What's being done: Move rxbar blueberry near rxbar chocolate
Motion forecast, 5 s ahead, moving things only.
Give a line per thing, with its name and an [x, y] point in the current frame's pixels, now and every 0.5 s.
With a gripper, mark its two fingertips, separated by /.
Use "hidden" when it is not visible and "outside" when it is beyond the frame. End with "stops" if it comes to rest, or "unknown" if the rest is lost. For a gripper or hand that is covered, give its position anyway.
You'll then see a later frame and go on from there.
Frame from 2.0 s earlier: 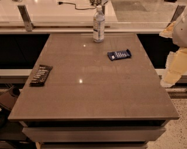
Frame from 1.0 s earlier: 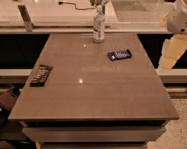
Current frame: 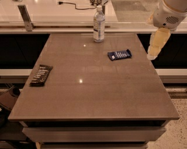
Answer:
robot gripper: [151, 58]/[152, 45] [141, 58]/[142, 47] [131, 58]/[133, 48] [129, 58]/[130, 49] [127, 59]/[128, 49] [125, 60]/[126, 50] [123, 61]/[124, 51] [119, 64]/[120, 52] [118, 66]/[119, 53] [118, 66]/[118, 53] [117, 63]/[117, 53]

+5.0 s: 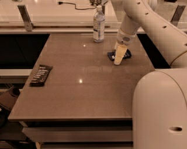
blue rxbar blueberry bar: [120, 55] [120, 57] [121, 56] [120, 53] [117, 50] [106, 50] [94, 51] [84, 53] [80, 54] [76, 55] [69, 58]
robot gripper: [117, 63]/[117, 53] [116, 61]/[117, 55] [116, 59]/[117, 54] [115, 57]/[115, 52] [112, 54]/[112, 49] [102, 54]/[101, 49] [91, 55]/[90, 50] [83, 57]/[80, 52] [79, 58]/[76, 53] [76, 60]/[72, 54] [70, 62]/[65, 56]

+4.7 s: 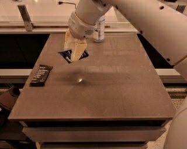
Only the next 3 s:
blue rxbar blueberry bar: [73, 56] [66, 59] [62, 63] [58, 68] [57, 69] [56, 70] [55, 74]
robot gripper: [74, 60]/[70, 54] [67, 64]/[63, 57] [63, 68]/[58, 62] [60, 73]/[54, 66] [59, 75]/[52, 68] [58, 75]/[50, 67] [56, 74]/[45, 64]

